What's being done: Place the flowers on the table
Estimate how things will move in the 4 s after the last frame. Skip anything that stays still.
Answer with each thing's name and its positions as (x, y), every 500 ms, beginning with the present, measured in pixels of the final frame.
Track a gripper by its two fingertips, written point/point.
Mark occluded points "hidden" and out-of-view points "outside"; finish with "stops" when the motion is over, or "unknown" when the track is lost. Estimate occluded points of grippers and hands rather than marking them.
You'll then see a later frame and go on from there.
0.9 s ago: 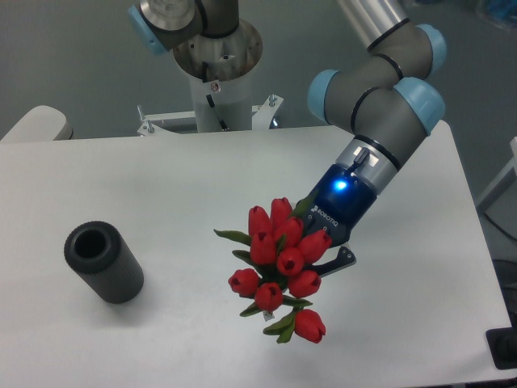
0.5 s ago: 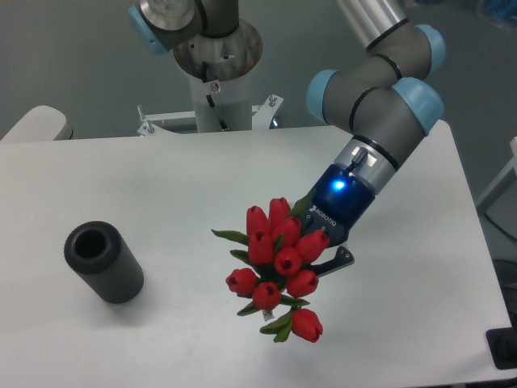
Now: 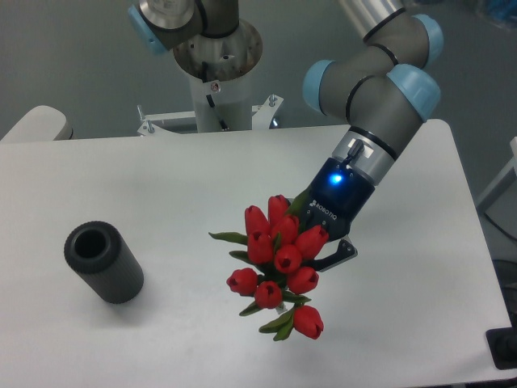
bouquet of red tulips: (276, 268) (266, 267) (256, 269) (243, 281) (232, 294) (230, 300) stops
gripper: (284, 286)/(268, 272) (290, 279)/(276, 269) (280, 270)/(268, 261) (270, 276)/(262, 267) (251, 294)/(246, 284) (248, 301)/(243, 290) (259, 318)/(243, 281) (271, 330)/(251, 292) (285, 342)/(252, 304)

